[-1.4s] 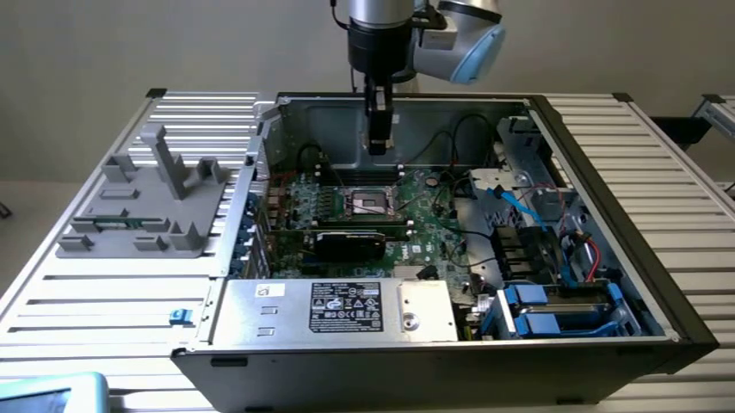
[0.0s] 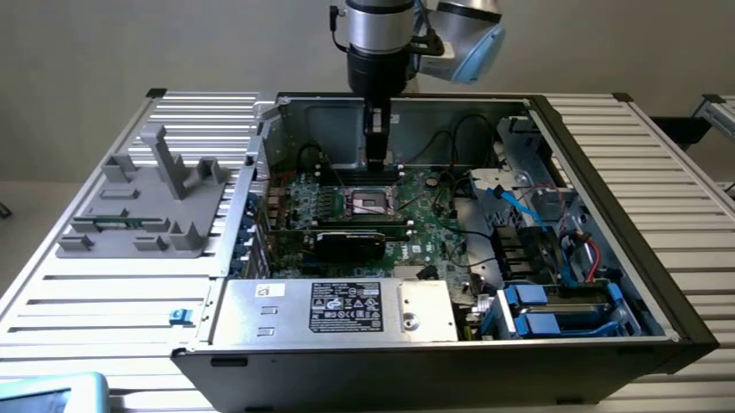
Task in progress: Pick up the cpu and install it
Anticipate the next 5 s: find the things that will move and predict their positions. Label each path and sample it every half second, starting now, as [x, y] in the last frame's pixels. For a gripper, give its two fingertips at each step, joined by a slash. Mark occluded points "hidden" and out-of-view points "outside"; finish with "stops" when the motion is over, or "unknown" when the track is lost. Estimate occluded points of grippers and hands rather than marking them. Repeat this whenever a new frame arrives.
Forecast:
square CPU chip: [376, 164] [374, 169] [373, 174] [372, 179] [370, 184] stops
gripper: [375, 170]/[375, 150] [375, 176]/[376, 155] [375, 181]/[376, 160] [374, 187]/[376, 166] [371, 191]/[373, 170] stops

